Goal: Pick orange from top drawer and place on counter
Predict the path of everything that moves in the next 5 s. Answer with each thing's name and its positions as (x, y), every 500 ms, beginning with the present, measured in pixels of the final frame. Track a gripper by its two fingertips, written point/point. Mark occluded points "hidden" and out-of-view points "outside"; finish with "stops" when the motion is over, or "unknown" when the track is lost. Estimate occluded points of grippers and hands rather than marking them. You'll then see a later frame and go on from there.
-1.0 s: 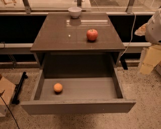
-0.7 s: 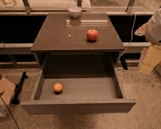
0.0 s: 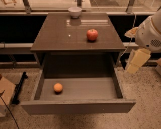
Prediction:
robot gripper: (127, 75)/(125, 35) (122, 76)/(122, 36) (110, 76)/(113, 39) (95, 76)/(101, 43) (89, 77)/(97, 44) (81, 81)/(90, 52) (74, 84)/(85, 58) (64, 87)/(76, 62) (56, 90)/(67, 66) (52, 94)/(63, 71) (50, 98)/(61, 77)

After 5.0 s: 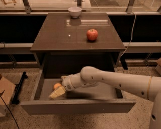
orange: (58, 88) (58, 88) (60, 84) (64, 78) (73, 68) (83, 59) (88, 47) (86, 41) (84, 35) (79, 36) (76, 38)
robot gripper: (50, 98)/(61, 77) (53, 94)/(61, 81) (56, 89)/(62, 80) (61, 82)/(66, 75) (71, 73)/(75, 65) (80, 63)/(85, 56) (85, 51)/(90, 45) (83, 45)/(88, 39) (80, 38)/(86, 33) (76, 39)/(81, 34) (73, 40)/(78, 36)

